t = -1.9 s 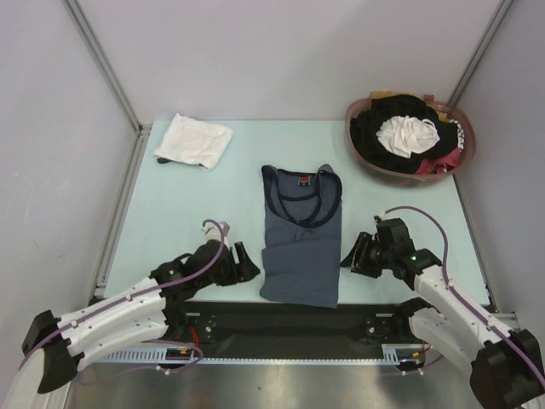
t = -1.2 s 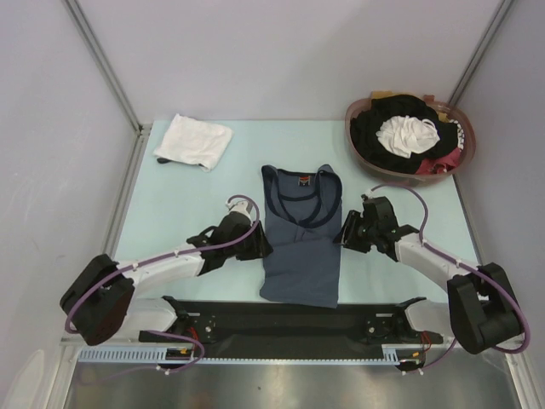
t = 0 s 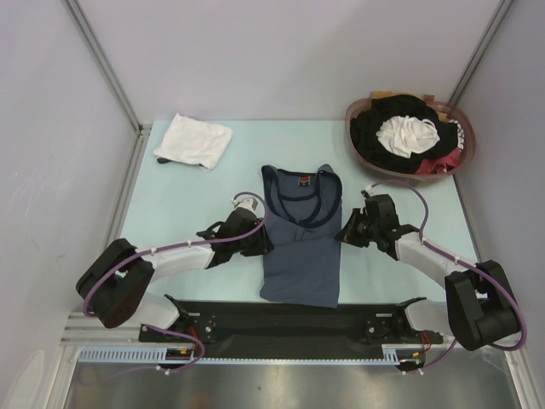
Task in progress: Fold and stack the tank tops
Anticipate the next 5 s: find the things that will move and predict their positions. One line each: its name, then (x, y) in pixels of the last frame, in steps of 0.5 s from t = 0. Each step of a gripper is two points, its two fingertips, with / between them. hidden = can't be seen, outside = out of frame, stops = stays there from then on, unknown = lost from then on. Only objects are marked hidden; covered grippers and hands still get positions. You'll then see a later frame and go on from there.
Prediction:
robot's left gripper: (263, 247)/(272, 246) (267, 246)/(267, 246) (266, 223)/(266, 223) (268, 214)/(268, 214) (271, 210)/(271, 210) (254, 215)/(272, 213) (257, 273)/(274, 273) (263, 282)/(276, 281) (265, 282)/(276, 281) (265, 285)/(274, 284) (271, 288)/(271, 288)
robot's right gripper: (337, 237)/(337, 237) (337, 237)/(337, 237) (340, 222)/(340, 222) (340, 214)/(340, 214) (341, 209)/(341, 209) (337, 209)/(351, 215) (328, 278)/(343, 283) (332, 287)/(340, 290) (337, 287)/(337, 287) (337, 288)/(337, 288) (340, 292)/(340, 292)

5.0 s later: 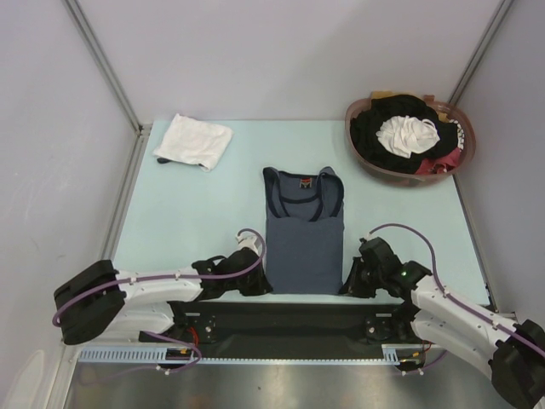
blue tank top: (304, 233) (304, 232) (304, 217) (304, 210) (304, 206) (304, 202) stops
robot's left gripper: (271, 289)/(271, 289) (266, 285)/(266, 285) (269, 239)/(269, 239) (269, 206)/(269, 206) (274, 181)/(274, 181) (275, 171)/(275, 171) (271, 168)/(284, 164) (270, 170)/(287, 167) (283, 200)/(294, 195) (272, 199)/(284, 192) (287, 168)/(300, 164)
robot's right gripper: (340, 293)/(340, 293) (335, 275)/(335, 275) (338, 234)/(338, 234) (336, 198)/(336, 198) (335, 177)/(335, 177) (332, 169)/(332, 169) (328, 159)/(338, 166) (329, 172)/(331, 173) (315, 198)/(315, 198) (325, 197)/(325, 197) (294, 207)/(294, 207)

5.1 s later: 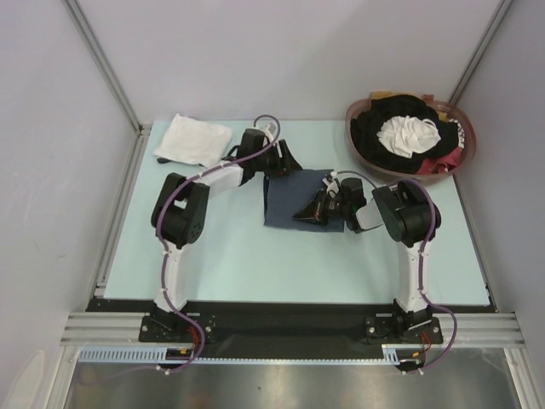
robot's left gripper: (289, 174)/(302, 169) (285, 181)/(298, 176) (258, 161)/(271, 154) (272, 182)/(285, 177) (280, 170)/(292, 163) (275, 175)/(287, 168) (261, 166)/(280, 160) (253, 185)/(274, 181) (260, 199)/(281, 195) (264, 198)/(283, 194) (272, 198)/(278, 196)
robot's right gripper: (294, 217)/(294, 217) (291, 215)/(291, 215) (272, 219)/(272, 219) (290, 199)/(290, 199) (313, 174)/(313, 174) (322, 173)/(322, 173) (326, 171)/(326, 171) (335, 158)/(338, 158) (335, 199)/(356, 204) (330, 197)/(348, 204) (333, 200)/(337, 201)

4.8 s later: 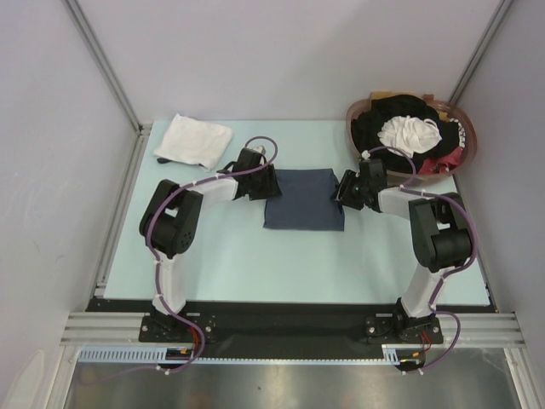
blue tank top: (304, 199) (297, 200) (284, 200) stops
folded white tank top: (193, 141) (193, 141) (193, 141) (193, 141) (193, 141) (195, 143) (201, 158) (204, 176) (203, 186) (202, 189) (202, 190)
robot's left gripper: (268, 197)/(281, 195) (273, 197)/(274, 197) (247, 195)/(260, 191) (200, 187)/(216, 172) (188, 176)/(195, 157) (189, 157)/(189, 156) (193, 177)/(193, 177) (189, 190)/(189, 190) (179, 197)/(187, 196) (174, 209)/(183, 204) (186, 216)/(186, 216)
robot's right gripper: (332, 198)/(341, 202) (326, 201)/(326, 201) (307, 201)/(307, 201) (313, 200)/(319, 202) stops

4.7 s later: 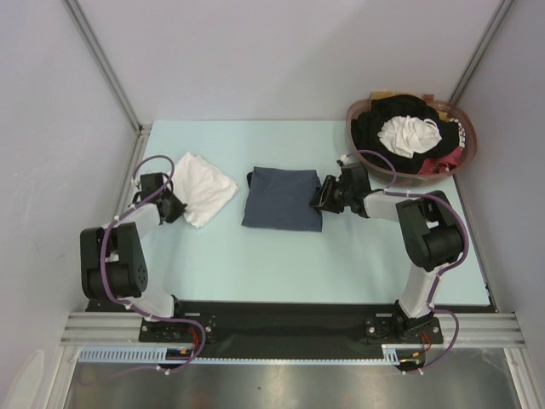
blue tank top: (284, 199) (284, 199) (284, 199) (284, 199) (285, 199) (286, 199) (286, 199) (285, 199) (285, 199) (283, 198) (274, 188)
robot's left gripper: (184, 211)/(184, 211) (192, 220)/(192, 220) (195, 226)/(200, 204) (184, 209)/(202, 189) (230, 198)/(253, 191) (244, 202)/(263, 199) (259, 195)/(259, 195) (259, 195)/(259, 195) (259, 195)/(259, 195) (258, 193)/(258, 193) (253, 178)/(253, 178)
robot's right gripper: (311, 203)/(318, 206) (311, 203)/(319, 206) (312, 202)/(320, 205) (310, 199)/(324, 205) (318, 203)/(318, 203) (320, 203)/(320, 203) (319, 203)/(319, 203) (313, 198)/(322, 202) (313, 194)/(324, 199) (313, 198)/(313, 198) (298, 182)/(298, 182)

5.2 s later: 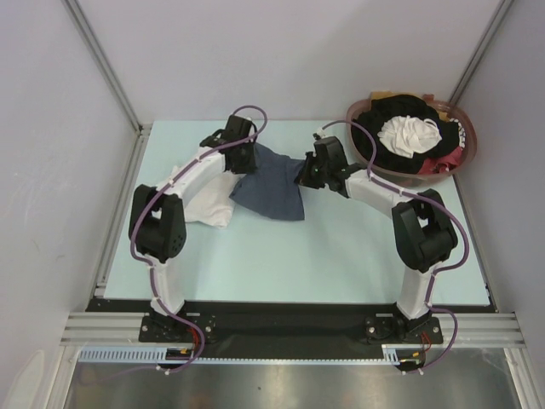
blue tank top: (271, 183) (244, 176) (199, 181) (191, 187) (191, 190) stops
robot's left gripper: (252, 172)/(252, 172) (223, 168)/(223, 168) (176, 168)/(176, 168) (171, 178)/(171, 178) (171, 184)/(177, 182) (156, 192)/(178, 183) (153, 160)/(173, 149) (187, 180)/(198, 170) (179, 166)/(192, 154) (174, 185)/(184, 171) (174, 186)/(184, 172)
robot's right gripper: (296, 181)/(296, 181) (268, 167)/(268, 167) (228, 183)/(228, 183) (216, 185)/(216, 185) (220, 187)/(220, 187) (236, 201)/(246, 204) (220, 178)/(223, 178) (216, 181)/(216, 181) (211, 185)/(211, 185) (198, 215)/(198, 215) (203, 220)/(203, 220)

